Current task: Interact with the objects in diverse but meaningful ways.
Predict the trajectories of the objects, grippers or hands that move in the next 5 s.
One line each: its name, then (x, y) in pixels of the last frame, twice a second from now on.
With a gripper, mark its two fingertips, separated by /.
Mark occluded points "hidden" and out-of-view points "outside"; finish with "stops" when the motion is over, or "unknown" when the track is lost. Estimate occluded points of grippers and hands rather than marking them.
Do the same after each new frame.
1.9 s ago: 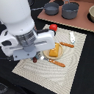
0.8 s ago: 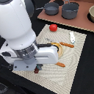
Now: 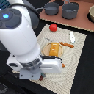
brown sausage: (42, 71) (45, 70) stops
gripper: (38, 73)/(42, 73) (42, 73)/(45, 73) (41, 72)/(48, 72) (38, 70)/(54, 70) (43, 57)/(61, 55) (55, 41)/(70, 34) (58, 40)/(74, 34) (56, 37)/(73, 35) (53, 38)/(69, 36) (51, 38)/(66, 36) (48, 40)/(62, 39)

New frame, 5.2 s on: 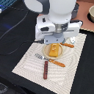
yellow bread loaf: (54, 50) (54, 50) (54, 50) (54, 50) (55, 49) (57, 48) (54, 44) (46, 42) (34, 47) (27, 54) (27, 56)
gripper: (48, 42)/(62, 40) (49, 44)/(63, 42) (49, 47)/(62, 45) (48, 48)/(61, 47) (50, 49)/(58, 48) (52, 48)/(60, 47) (51, 40)/(61, 40) (42, 36)/(53, 36) (30, 43)/(42, 44) (22, 50)/(33, 52) (22, 53)/(33, 54)

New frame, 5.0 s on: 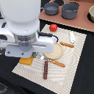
yellow bread loaf: (27, 56) (29, 60) (30, 65) (30, 67) (30, 68) stops
gripper: (22, 53)/(33, 54) (25, 58)/(35, 58) (25, 64)/(34, 63) (24, 66)/(33, 66) (24, 67)/(34, 66) (24, 65)/(40, 64) (27, 47)/(46, 45) (38, 28)/(55, 24) (48, 16)/(59, 9) (55, 10)/(58, 2) (57, 15)/(54, 6)

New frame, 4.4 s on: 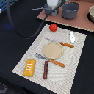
gripper: (54, 11)/(59, 3) (57, 13)/(55, 4) (57, 20)/(54, 11) (54, 21)/(55, 12) (52, 21)/(55, 13) (51, 22)/(54, 13) (51, 24)/(55, 15) (51, 27)/(55, 19) (51, 26)/(55, 18) (51, 26)/(55, 18) (51, 28)/(56, 21)

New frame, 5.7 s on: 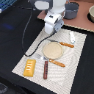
gripper: (52, 32)/(57, 25) (53, 31)/(56, 27) (54, 30)/(57, 26) (58, 22)/(62, 18) (62, 22)/(66, 18) (61, 32)/(66, 28) (58, 44)/(64, 39) (54, 52)/(61, 47) (55, 50)/(61, 45) (54, 50)/(60, 46) (53, 51)/(59, 47)

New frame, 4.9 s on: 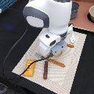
red tomato: hidden hidden hidden (58, 46) (57, 46) (56, 47) (56, 47) (57, 46) (58, 46) (58, 45) (58, 45)
gripper: (53, 51)/(59, 47) (53, 51)/(60, 46) (53, 51)/(63, 43) (59, 39)/(69, 31) (67, 31)/(74, 23) (68, 31)/(77, 24) (67, 27)/(79, 24) (67, 26)/(79, 25) (66, 29)/(78, 28) (64, 32)/(76, 32) (63, 35)/(74, 35)

